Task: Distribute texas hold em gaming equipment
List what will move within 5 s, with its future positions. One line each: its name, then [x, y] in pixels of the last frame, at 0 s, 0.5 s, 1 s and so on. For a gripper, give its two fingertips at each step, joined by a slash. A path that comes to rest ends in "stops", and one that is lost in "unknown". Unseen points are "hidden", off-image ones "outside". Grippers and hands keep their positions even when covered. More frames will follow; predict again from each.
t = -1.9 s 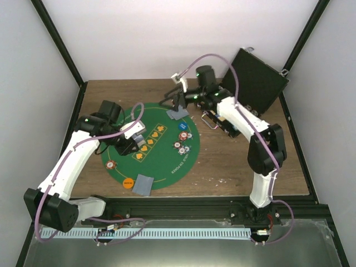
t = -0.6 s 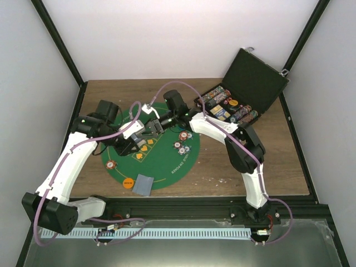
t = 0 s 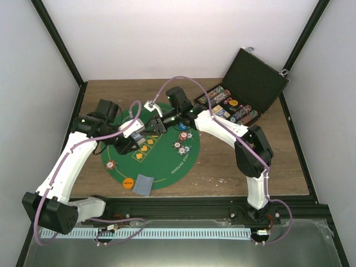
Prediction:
deck of blue-backed cards: [137, 139] [137, 139] [137, 139] [137, 138] [137, 138] [134, 137] [123, 133] [110, 128] stops
four of spades card: [137, 138] [137, 138] [137, 139] [138, 137] [139, 136] [151, 127] [156, 125] [139, 142] [131, 157] stops
red diamonds card: hidden hidden hidden hidden hidden [134, 137] [123, 133] [110, 127] stops
robot's left gripper: [134, 142]/[138, 148] [134, 142]/[138, 148] [133, 143]/[138, 149] [133, 142]/[138, 148] [133, 142]/[137, 148] [130, 142]/[135, 147] [117, 138]/[123, 141] [105, 135]/[112, 137] stops
robot's right gripper: [141, 133]/[142, 131] [138, 136]/[139, 131] [136, 136]/[138, 133] [140, 134]/[141, 132] [144, 132]/[144, 132] [160, 121]/[160, 121] [169, 120]/[169, 120] [136, 141]/[136, 141] [137, 163]/[137, 163] stops

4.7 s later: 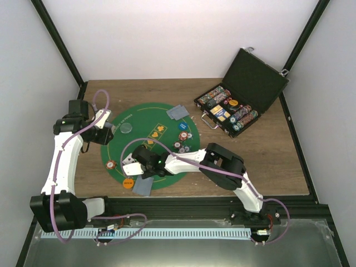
deck of blue-backed cards: [109, 128] [109, 128] [109, 128] [111, 128] [121, 130] [133, 142] stops
red diamonds card: [109, 127] [109, 127] [109, 127] [111, 128] [121, 130] [133, 141] [135, 145] [135, 145] [135, 143] stops
robot's left gripper: [105, 135]/[112, 137] [105, 135]/[112, 137] [105, 135]/[112, 137] [106, 135]/[113, 137] [117, 137]/[123, 141] [131, 146]/[135, 153] [133, 150]/[137, 156] [133, 149]/[137, 156] [132, 147]/[135, 153] stops
robot's right gripper: [137, 166]/[137, 166] [137, 164]/[137, 164] [138, 165]/[137, 163] [141, 167]/[138, 160] [145, 142]/[151, 119] [151, 128]/[154, 120] [140, 138]/[141, 131] [135, 140]/[136, 134] [136, 137]/[137, 134] [138, 135]/[138, 133] [141, 133]/[141, 133]

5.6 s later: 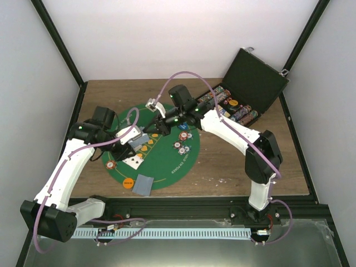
deck of blue-backed cards: [134, 144] [134, 145] [134, 144] [135, 144] [136, 145] [136, 144] [136, 143] [135, 142] [131, 138] [122, 132] [118, 129]
red diamonds card: [139, 140] [137, 142] [137, 142] [137, 142] [137, 143] [138, 142] [138, 141] [142, 136] [150, 126] [151, 119] [143, 140]
red four card: hidden hidden hidden hidden hidden hidden hidden hidden [129, 136] [122, 131] [118, 129]
robot's left gripper: [131, 148]/[135, 154] [130, 149]/[135, 156] [131, 147]/[136, 154] [131, 147]/[136, 154] [133, 148]/[137, 156] [132, 146]/[136, 153] [133, 146]/[137, 153] [133, 147]/[137, 153] [132, 147]/[136, 153] [116, 137]/[122, 141] [114, 136]/[120, 139]
robot's right gripper: [143, 132]/[143, 132] [139, 136]/[140, 135] [138, 137]/[139, 136] [141, 137]/[141, 137] [137, 142]/[137, 142] [137, 142]/[137, 139] [140, 135]/[140, 135] [146, 132]/[146, 132] [159, 122]/[159, 122] [163, 114]/[163, 114] [145, 147]/[145, 147]

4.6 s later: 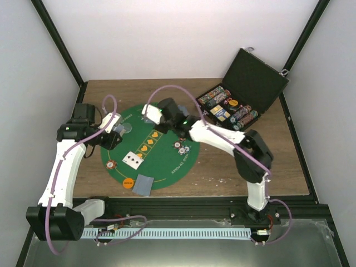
deck of blue-backed cards: [118, 130] [117, 129] [117, 129] [118, 129] [118, 129] [128, 137] [134, 143] stops
red diamonds card: [150, 118] [141, 148] [140, 150] stops
red four card: [118, 129] [117, 129] [117, 129] [118, 129] [118, 129] [128, 136] [134, 142] [137, 146] [137, 145] [138, 142] [141, 137]
robot's left gripper: [115, 137]/[121, 140] [114, 136]/[120, 139] [114, 136]/[121, 139] [114, 136]/[121, 139] [114, 136]/[121, 139] [124, 142]/[130, 146] [135, 152]/[138, 157] [135, 152]/[139, 158] [134, 151]/[138, 156] stops
robot's right gripper: [153, 117]/[153, 117] [146, 153]/[146, 153] [145, 156]/[145, 156] [145, 158]/[145, 158] [148, 161]/[147, 153] [153, 136]/[159, 116] [151, 137]/[153, 131] [138, 140]/[140, 134] [135, 142]/[137, 137] [140, 138]/[141, 135] [143, 135]/[143, 135]

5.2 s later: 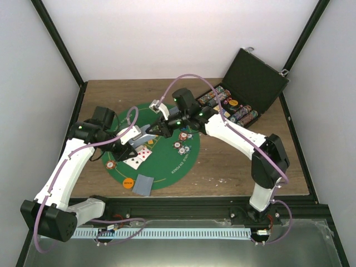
deck of blue-backed cards: [136, 144] [135, 143] [129, 139] [125, 136] [121, 132] [121, 132] [122, 132] [130, 140] [135, 143] stops
red four card: [143, 134] [147, 129] [155, 114] [151, 128] [148, 143] stops
blue-backed playing card: [136, 144] [135, 143] [129, 139] [125, 135] [121, 131] [121, 131] [122, 132] [130, 139] [135, 143] [135, 141] [135, 139]
robot's left gripper: [133, 149]/[137, 155] [133, 149]/[137, 155] [124, 145]/[129, 149] [117, 139]/[123, 142] [118, 139]/[124, 142] [118, 139]/[124, 142] [118, 139]/[124, 142] [131, 147]/[135, 152] [133, 150]/[137, 155] [132, 149]/[136, 154] [131, 147]/[135, 152]
robot's right gripper: [147, 132]/[147, 132] [150, 129]/[150, 129] [161, 106]/[161, 106] [149, 126]/[149, 126] [151, 146]/[151, 146] [153, 147]/[151, 144] [155, 149]/[152, 138] [150, 122]/[153, 109] [138, 138]/[139, 131] [133, 137]/[134, 133] [137, 134]/[137, 134]

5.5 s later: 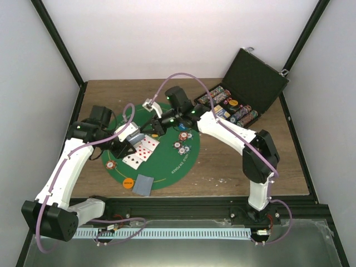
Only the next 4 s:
deck of blue-backed cards: [133, 140] [127, 134] [125, 132] [125, 132] [125, 132] [125, 132] [125, 133] [132, 140] [136, 145]
blue-backed playing card: [135, 137] [147, 126] [156, 128] [157, 132] [155, 133] stops
robot's left gripper: [131, 146]/[135, 151] [123, 140]/[129, 144] [121, 138]/[126, 142] [121, 139]/[127, 142] [121, 139]/[126, 142] [121, 139]/[126, 142] [121, 139]/[127, 143] [130, 145]/[135, 150] [134, 150]/[137, 155]
robot's right gripper: [141, 131]/[141, 131] [156, 122]/[156, 122] [165, 128]/[165, 128] [162, 131]/[162, 131] [161, 133]/[161, 133] [158, 133]/[162, 136] [146, 121]/[160, 125] [145, 119]/[150, 109] [136, 138]/[137, 132]

